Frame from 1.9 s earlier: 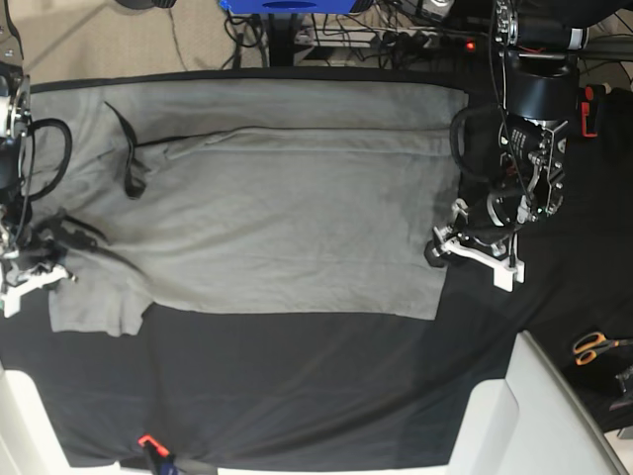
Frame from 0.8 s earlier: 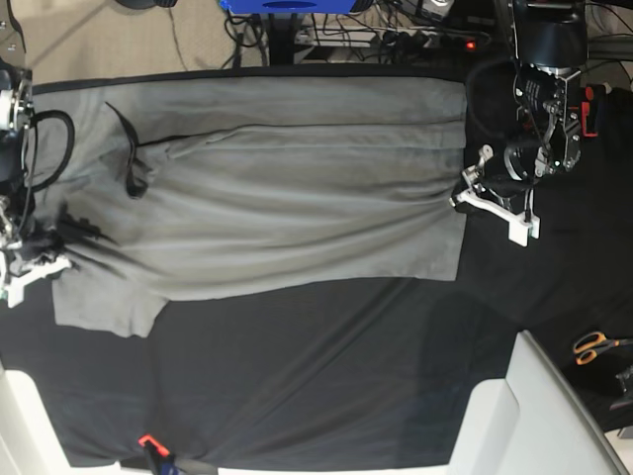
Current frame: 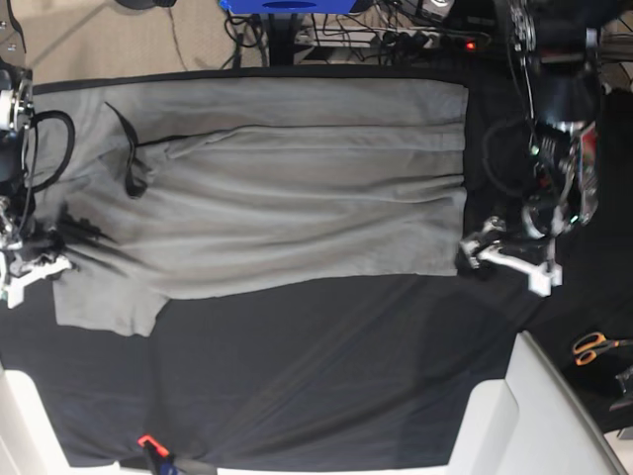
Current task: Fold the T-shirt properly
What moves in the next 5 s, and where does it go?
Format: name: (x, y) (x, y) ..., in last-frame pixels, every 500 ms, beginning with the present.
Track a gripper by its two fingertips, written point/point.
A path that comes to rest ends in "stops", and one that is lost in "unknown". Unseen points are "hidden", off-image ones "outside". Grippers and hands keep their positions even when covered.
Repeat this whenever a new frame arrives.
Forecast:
grey T-shirt: (229, 190) (229, 190) (229, 190) (231, 194) (233, 197) (233, 196) (231, 193) (224, 188) (226, 172) (226, 164) (228, 159)
robot's left gripper: (499, 247)/(461, 271) (456, 271)/(416, 291) (437, 267)/(435, 268) (454, 295)/(453, 296) (453, 317)/(452, 318) (454, 321)/(452, 321) (456, 297)/(454, 297) (440, 243)/(438, 244) (458, 226)/(456, 226) (458, 203)/(456, 204) (452, 191)/(450, 191)
robot's right gripper: (55, 280)/(55, 280) (55, 280)/(55, 280) (55, 280)/(55, 280) (51, 315)/(51, 315) (50, 326)/(49, 326) (57, 345)/(57, 344) (53, 306)/(52, 305) (46, 283)/(46, 283) (39, 254)/(39, 253) (26, 241)/(26, 241) (23, 216)/(22, 216)

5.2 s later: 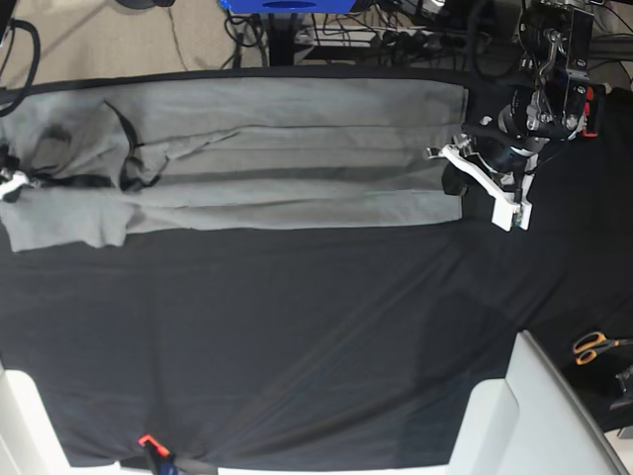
robot's left gripper: (449, 190)/(448, 190) (450, 185)/(449, 185) (456, 178)/(454, 178) (461, 178)/(460, 178) (459, 163)/(458, 163) (472, 161)/(448, 159) (537, 148)/(507, 150) (550, 158)/(546, 159) (552, 165)/(548, 166) (538, 173)/(505, 177) (506, 140)/(465, 138)
robot's right gripper: (13, 204)/(13, 204) (24, 202)/(23, 202) (25, 188)/(25, 187) (23, 180)/(23, 180) (23, 178)/(23, 178) (32, 177)/(10, 170) (100, 218)/(100, 218) (117, 198)/(117, 198) (102, 171)/(101, 171) (81, 186)/(80, 186) (77, 170)/(76, 170)

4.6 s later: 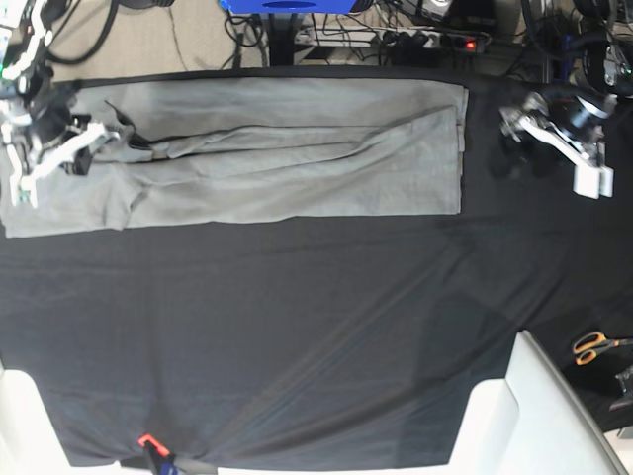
grey T-shirt: (230, 152) (230, 152) (248, 153) (277, 153) (306, 153) (280, 150) (268, 150) (264, 150) stops
robot's left gripper: (527, 170)/(489, 170) (505, 141)/(464, 140) (458, 152)/(415, 153) (432, 156)/(430, 157) (534, 166)/(531, 166) (412, 159)/(409, 158) (354, 163)/(351, 162) (327, 164)/(324, 163) (325, 175)/(322, 173) (310, 176)/(288, 163) (246, 167)/(216, 134)

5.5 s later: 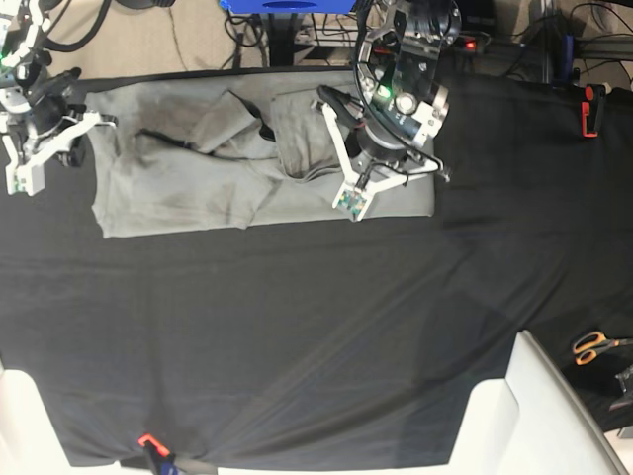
robot's left gripper: (363, 163)/(362, 163) (351, 158)/(351, 158) (294, 190)/(294, 190) (275, 138)/(274, 137) (368, 172)/(368, 171) (562, 142)/(562, 142) (521, 92)/(521, 92) (517, 108)/(517, 108) (517, 106)/(517, 106) (515, 97)/(515, 97) (516, 98)/(516, 98)
robot's right gripper: (76, 170)/(75, 170) (76, 170)/(75, 170) (75, 175)/(74, 174) (75, 174)/(74, 173) (155, 136)/(154, 136) (260, 111)/(258, 112) (285, 120)/(265, 131) (288, 114)/(269, 125) (288, 111)/(276, 117) (280, 106)/(279, 107) (274, 99)/(273, 99)

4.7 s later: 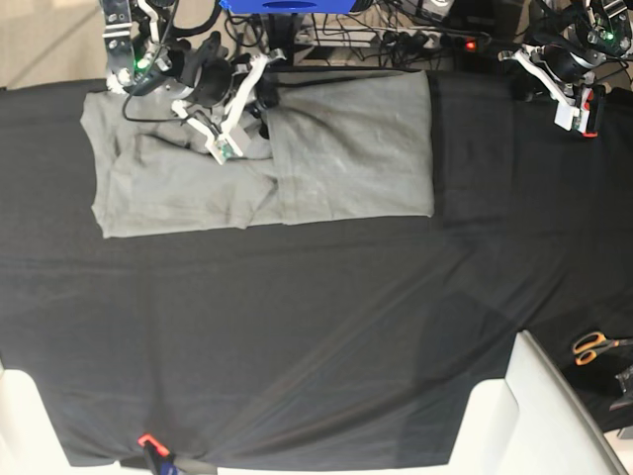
robot's right gripper: (274, 107)/(273, 108) (274, 97)/(273, 98) (279, 162)/(241, 174) (299, 208)/(265, 218) (302, 206)/(282, 210) (294, 192)/(292, 192) (274, 199)/(272, 199) (270, 202)/(233, 211) (77, 207)/(43, 201) (86, 185)/(60, 170) (144, 170)/(113, 164)

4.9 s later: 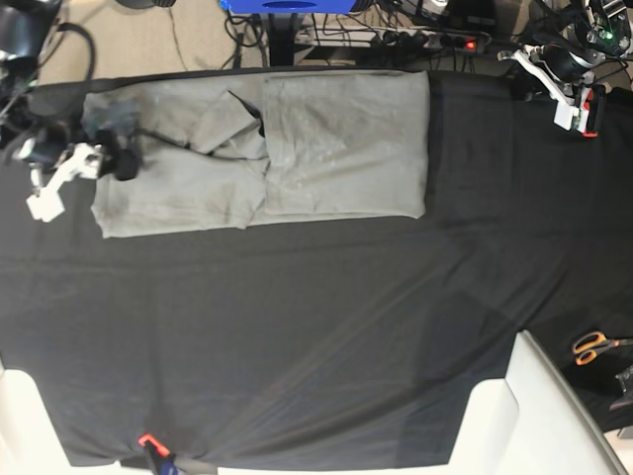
grey T-shirt: (258, 149) (259, 149) (229, 154) (199, 158) (224, 159) (241, 159) (246, 159) (249, 158) stops
robot's right gripper: (137, 170)/(106, 164) (163, 169)/(138, 166) (122, 173)/(121, 173) (72, 183)/(69, 183) (162, 185)/(159, 186) (214, 183)/(210, 184) (238, 175)/(235, 176) (257, 175)/(254, 175) (256, 181)/(253, 181) (266, 174)/(262, 174) (271, 172)/(258, 172)

